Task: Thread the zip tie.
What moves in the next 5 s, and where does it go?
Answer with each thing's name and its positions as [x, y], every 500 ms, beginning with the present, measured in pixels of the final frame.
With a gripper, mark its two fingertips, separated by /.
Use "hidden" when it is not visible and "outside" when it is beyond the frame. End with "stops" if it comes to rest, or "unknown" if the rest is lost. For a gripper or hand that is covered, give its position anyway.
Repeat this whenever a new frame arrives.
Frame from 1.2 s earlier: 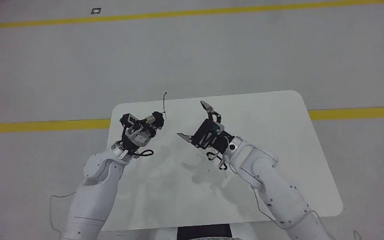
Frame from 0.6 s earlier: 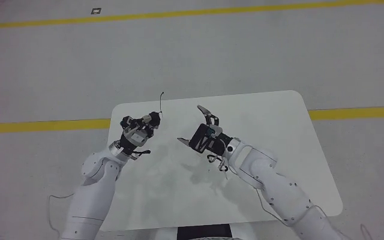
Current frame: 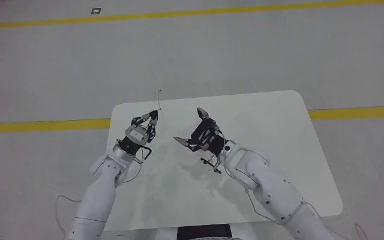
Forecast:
long black zip tie: [158, 101] [164, 104] [168, 107] [168, 107] [168, 107] [169, 107] [169, 107] [169, 111] [172, 114] [175, 115] [178, 115]
short black zip tie: [158, 110] [163, 113] [168, 116] stops
robot's left gripper: [157, 107]/[157, 106] [166, 113]/[166, 113] stops
robot's right gripper: [172, 137]/[198, 106] [171, 133]/[199, 102] [169, 132]/[198, 101] [170, 123]/[181, 110] [169, 120]/[175, 114] [168, 119]/[174, 112] [172, 115]/[172, 115] [176, 115]/[177, 115] [182, 114]/[182, 114] [186, 115]/[186, 114] [189, 114]/[189, 113]

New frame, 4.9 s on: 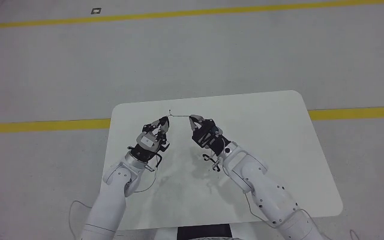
long black zip tie: [178, 115] [181, 115] [182, 115] [183, 116] [183, 116] [184, 116] [189, 117] [194, 117] stops
short black zip tie: [168, 116] [168, 116] [169, 116] [168, 116] [168, 116] [169, 116] [174, 115] [177, 114] stops
robot's left gripper: [167, 113]/[167, 113] [167, 113]/[167, 113] [167, 113]/[167, 113] [167, 113]/[167, 113] [167, 113]/[167, 113] [167, 113]/[167, 113] [173, 113]/[173, 112] stops
robot's right gripper: [188, 114]/[188, 113] [191, 113]/[191, 113] [193, 113]/[193, 112] [197, 112]/[197, 112] [204, 109]/[204, 109] [199, 116]/[218, 102] [218, 115]/[251, 100] [224, 110]/[255, 99] [228, 106]/[257, 98] stops

